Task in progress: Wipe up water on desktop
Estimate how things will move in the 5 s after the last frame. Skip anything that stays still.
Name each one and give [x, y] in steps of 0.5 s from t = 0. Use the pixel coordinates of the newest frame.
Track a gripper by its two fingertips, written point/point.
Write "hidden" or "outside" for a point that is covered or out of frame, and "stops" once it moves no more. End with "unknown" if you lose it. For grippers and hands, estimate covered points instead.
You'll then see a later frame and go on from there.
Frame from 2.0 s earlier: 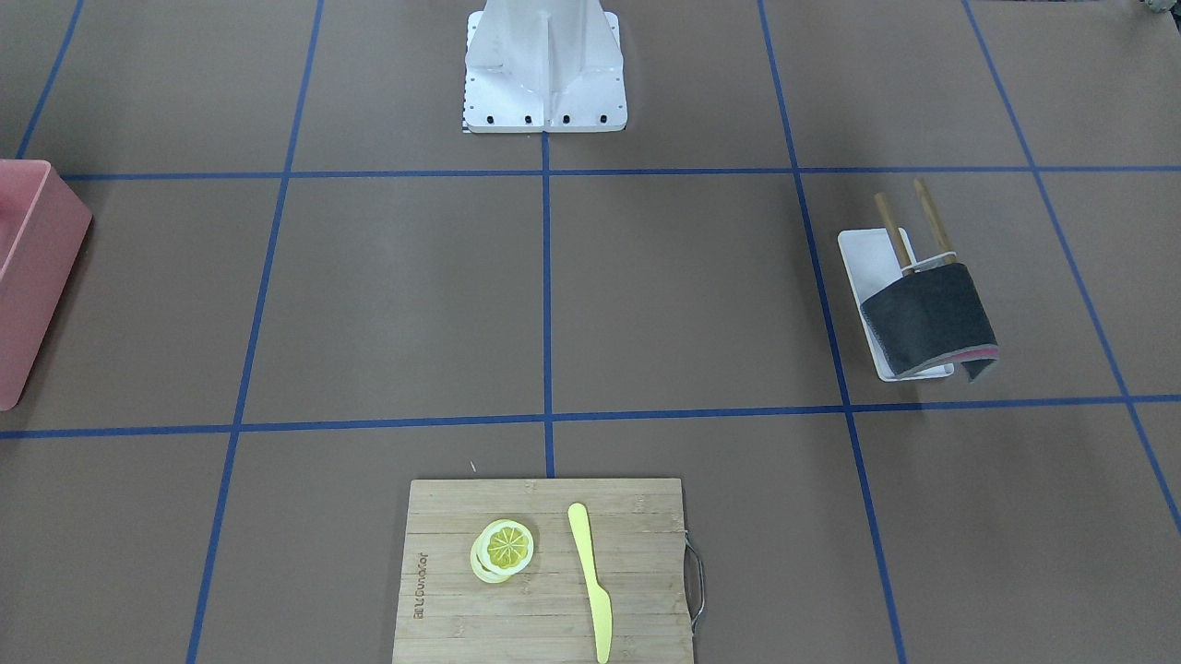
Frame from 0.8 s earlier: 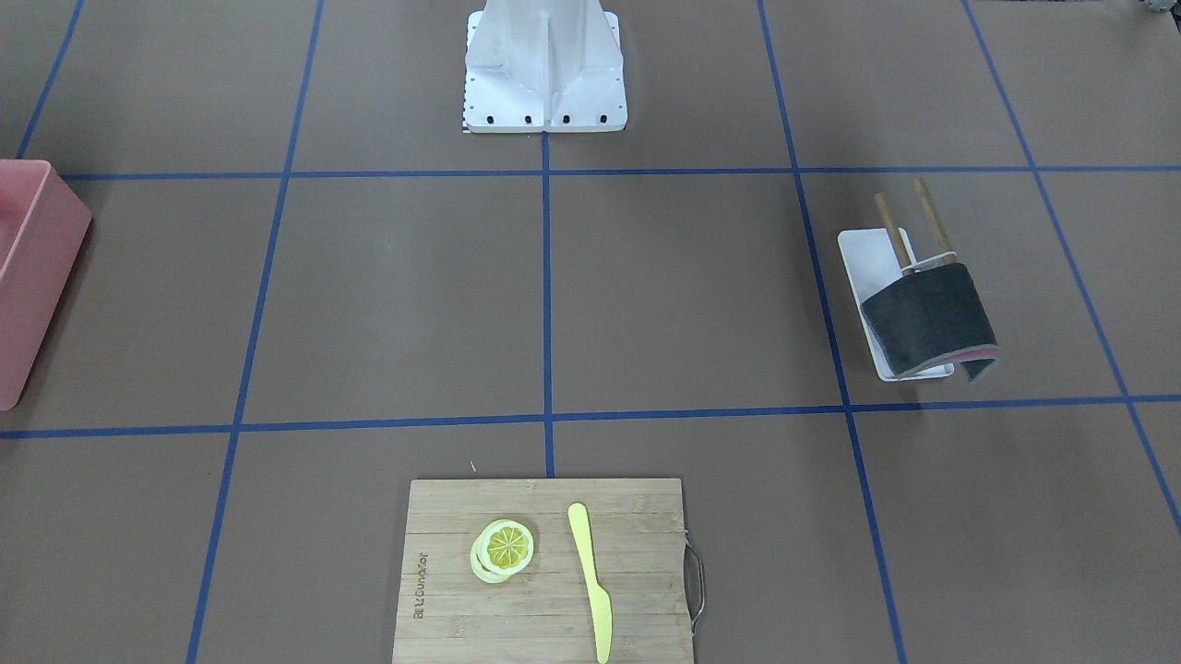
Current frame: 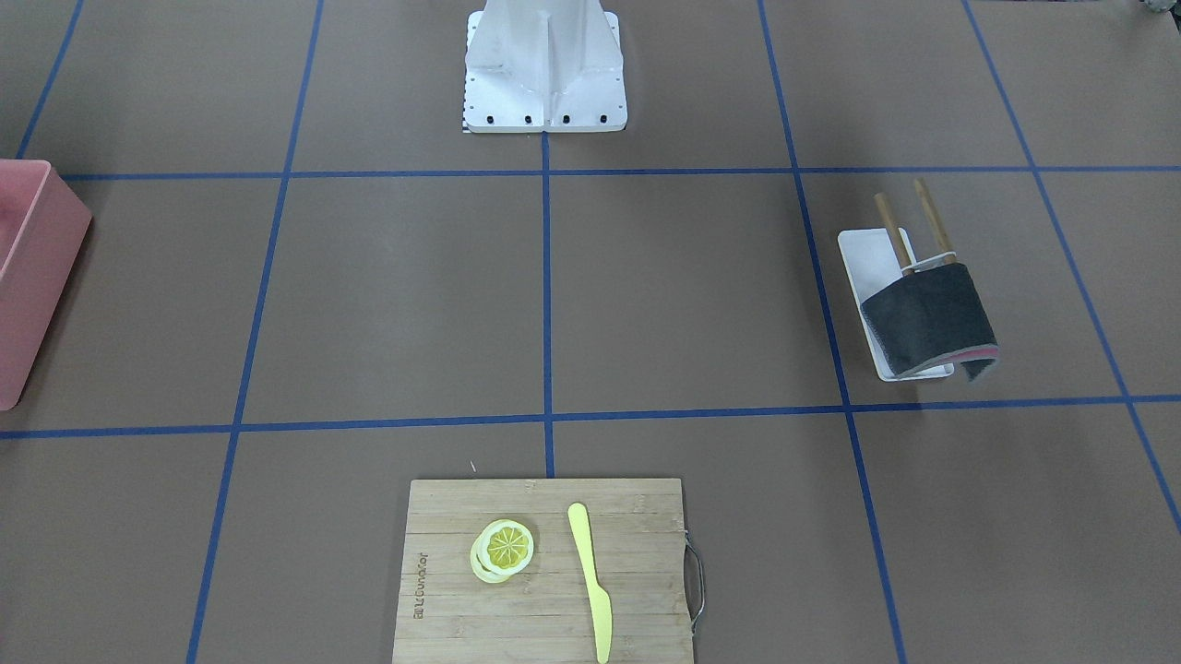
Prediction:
dark gray cloth with pink edge: [930, 321] [930, 321] [930, 321] [930, 321] [930, 321] [930, 321] [930, 321] [930, 321] [930, 321] [941, 313] [961, 298]
robot's left gripper: outside outside outside/[1141, 242] [1072, 275]/[1020, 276] [1026, 293]/[976, 297] [1011, 297]/[964, 300] [996, 300]/[963, 302] [989, 300]/[963, 302] [980, 301]/[963, 302] [970, 298]/[968, 298] [990, 278]/[989, 278]

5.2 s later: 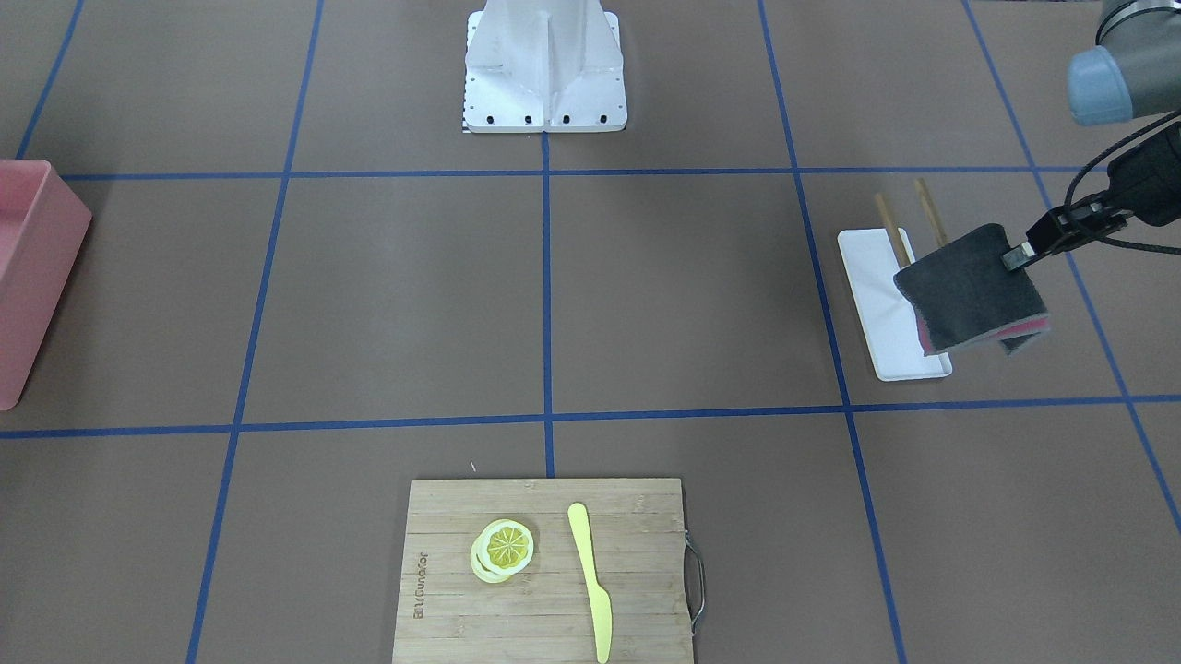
dark gray cloth with pink edge: [971, 291] [902, 300] [833, 308] [745, 301] [661, 284] [599, 255] [537, 226] [519, 220] [503, 225] [483, 234] [463, 242]
robot's left gripper: [1006, 267]/[1005, 267] [983, 266]/[983, 267] [882, 283]/[881, 284] [754, 282]/[753, 283] [665, 263]/[664, 264] [583, 235]/[581, 236] [535, 203]/[534, 204] [525, 193]/[523, 194] [527, 198]/[525, 199] [531, 203]/[528, 205] [589, 204]/[553, 231]
robot's right gripper: outside outside [101, 260]/[21, 310] [258, 231]/[191, 295] [469, 194]/[415, 252] [512, 173]/[463, 229] [516, 169]/[468, 225] [515, 178]/[480, 220] [499, 196]/[498, 198] [496, 197]/[494, 199] [431, 220]/[429, 222]

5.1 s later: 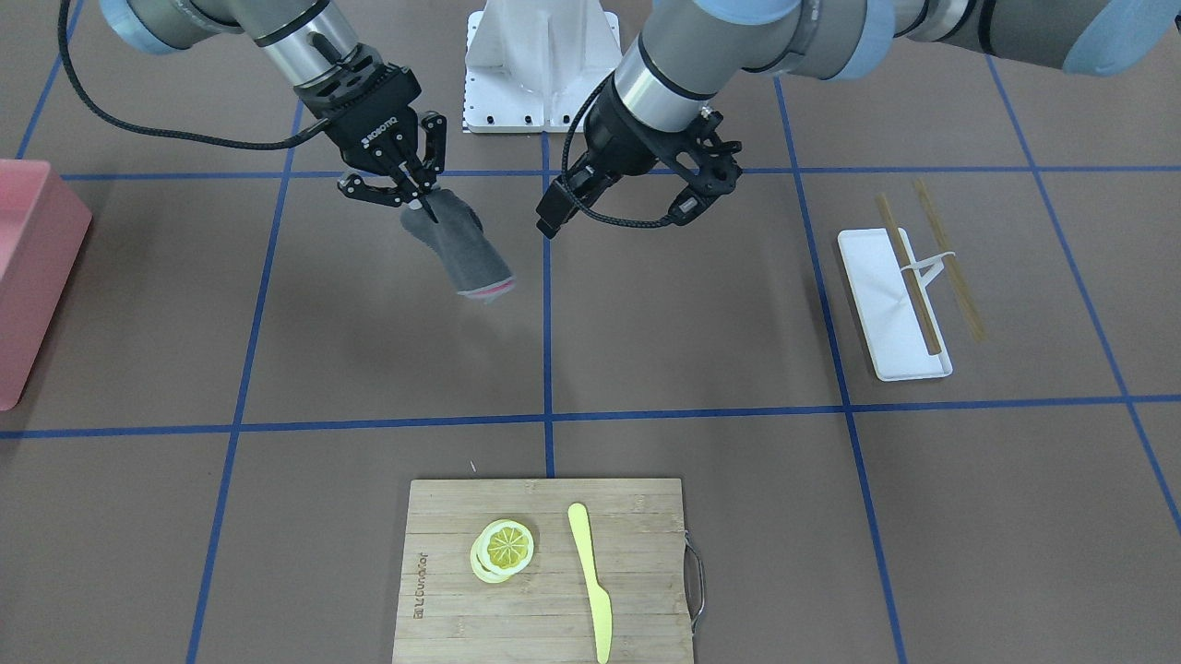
dark gray cloth with pink edge: [460, 243] [382, 283] [304, 323] [226, 363] [276, 319] [341, 265] [363, 253] [309, 292] [234, 344] [225, 366] [260, 317]
robot's left gripper: [607, 204]/[564, 235] [700, 203]/[640, 225] [804, 219]/[731, 228] [958, 223]/[871, 234] [1007, 228]/[916, 240] [1028, 240]/[936, 255] [1026, 247]/[935, 263] stops
robot's right gripper: [414, 227]/[412, 229] [295, 272]/[292, 274] [194, 321]/[191, 322] [201, 333]/[198, 335] [276, 297]/[274, 298] [363, 233]/[361, 233] [396, 207]/[394, 208] [349, 277]/[347, 278] [249, 346]/[247, 347] [247, 337]/[245, 338] [289, 269]/[287, 270]

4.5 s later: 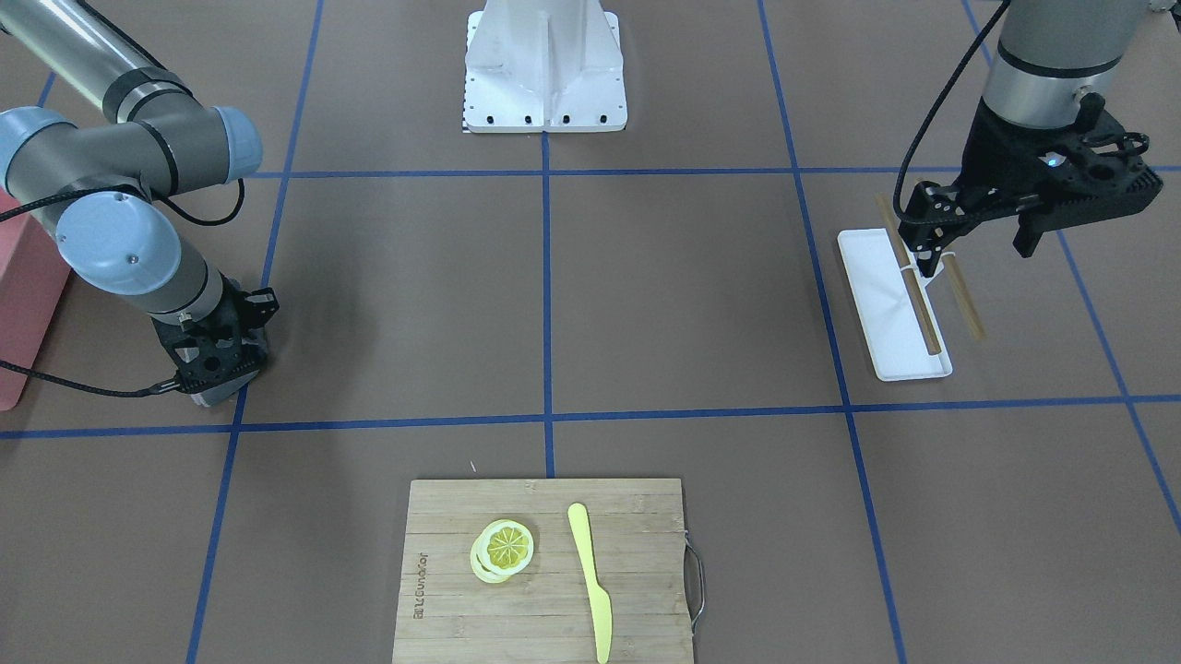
dark gray cloth with pink edge: [225, 367] [262, 315] [294, 278] [311, 260] [273, 278] [235, 296] [193, 311] [92, 267] [30, 240] hidden hidden
robot's left gripper: [1019, 253]/[928, 270] [1022, 253]/[931, 271] [1026, 253]/[935, 271] [1024, 255]/[933, 272] [1020, 258]/[929, 276] [1017, 258]/[925, 275] [1017, 258]/[926, 275] [1015, 252]/[925, 271] [1081, 249]/[990, 269] outside outside
robot's right gripper: [249, 335]/[247, 336] [290, 266]/[288, 266] [328, 207]/[326, 208] [340, 244]/[338, 245] [286, 309]/[284, 309] [221, 318]/[218, 319] [196, 280]/[194, 281] [120, 209]/[118, 210] outside outside outside

